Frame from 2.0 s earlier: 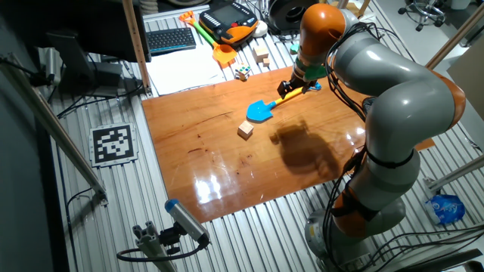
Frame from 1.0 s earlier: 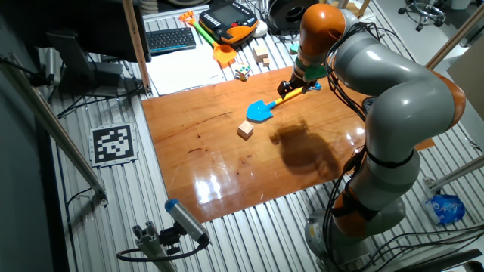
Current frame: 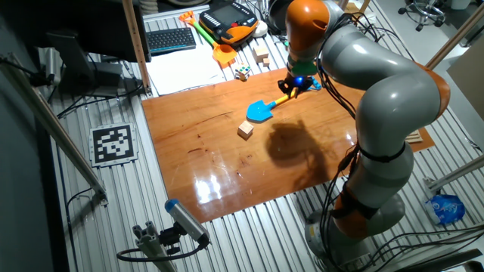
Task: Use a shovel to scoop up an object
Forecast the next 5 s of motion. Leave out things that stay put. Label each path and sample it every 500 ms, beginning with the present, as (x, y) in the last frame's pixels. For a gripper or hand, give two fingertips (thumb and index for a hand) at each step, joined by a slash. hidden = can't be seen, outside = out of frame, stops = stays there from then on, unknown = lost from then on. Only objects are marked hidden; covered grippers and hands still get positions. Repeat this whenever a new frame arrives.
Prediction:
gripper: (289, 98)/(295, 98) (292, 98)/(292, 98) (295, 98)/(295, 98) (296, 97)/(296, 97) (302, 94)/(302, 94) (303, 96)/(303, 96) (302, 96)/(302, 96) (302, 96)/(302, 96) (303, 96)/(303, 96) (303, 95)/(303, 95) (299, 97)/(299, 97)

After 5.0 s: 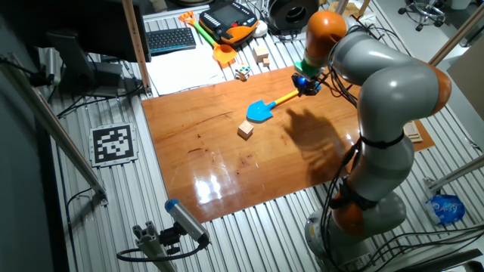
gripper: (299, 97)/(299, 97) (296, 98)/(296, 98) (293, 99)/(293, 99) (291, 100)/(291, 100) (291, 99)/(291, 99) (290, 99)/(290, 99) (291, 99)/(291, 99) (291, 99)/(291, 99) (289, 98)/(289, 98) (287, 96)/(287, 96) (285, 97)/(285, 97)

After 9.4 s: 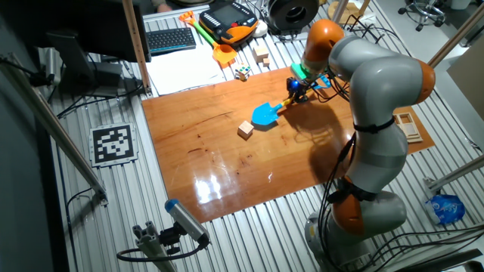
blue toy shovel with yellow handle: (288, 101) (289, 102) (290, 103) (290, 103) (290, 103) (290, 103) (291, 103) (292, 105) (292, 108) (292, 111) (292, 113)
orange toy shovel with green handle: (209, 40) (209, 40) (209, 40) (209, 40) (209, 40) (209, 40) (209, 40) (209, 40) (209, 39) (207, 37) (197, 40)
human hand: (171, 9)/(166, 11) (176, 9)/(173, 13) (182, 8)/(180, 14) (184, 8)/(182, 15) (183, 8)/(181, 15) (183, 8)/(181, 15) (182, 7)/(180, 15) (187, 10)/(185, 18) (192, 15)/(189, 23) (195, 17)/(191, 25) (190, 15)/(186, 25)
gripper: (287, 101)/(290, 104) (289, 101)/(291, 104) (289, 102)/(291, 105) (289, 102)/(291, 105) (290, 102)/(291, 105) (290, 102)/(291, 105) (290, 102)/(292, 105) (291, 103)/(293, 106) (292, 106)/(294, 109) (292, 110)/(293, 113) (291, 112)/(293, 115)

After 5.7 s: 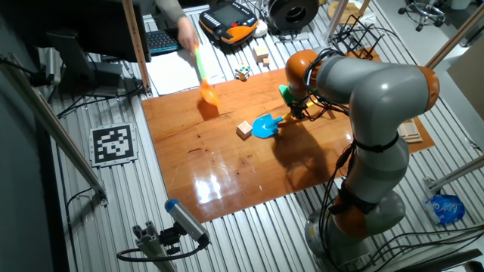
wooden cube: (244, 130) (244, 130) (244, 130) (244, 130) (246, 130) (246, 129) (247, 130) (251, 127) (257, 127) (259, 126) (261, 126)
orange toy shovel with green handle: (203, 75) (213, 94) (218, 101) (220, 103) (221, 103) (222, 104) (223, 104) (225, 102) (229, 103) stops
human hand: (198, 45)/(194, 54) (206, 66)/(202, 76) (210, 74)/(206, 82) (211, 77)/(207, 85) (211, 78)/(208, 85) (211, 79)/(208, 87) (212, 80)/(209, 88) (212, 79)/(210, 86) (215, 79)/(213, 86) stops

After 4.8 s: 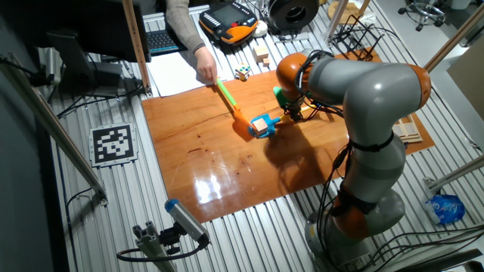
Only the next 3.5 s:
wooden cube: (260, 126) (262, 126) (267, 128) (271, 129) (275, 130) (279, 132) (283, 134) (289, 137)
orange toy shovel with green handle: (231, 102) (228, 98) (221, 97) (215, 96) stops
human hand: (217, 77)/(215, 85) (214, 72)/(212, 79) (206, 57)/(203, 65) (198, 42)/(195, 50) (191, 31)/(188, 38) (184, 21)/(181, 27) (178, 12)/(174, 17) (180, 24)/(174, 28)

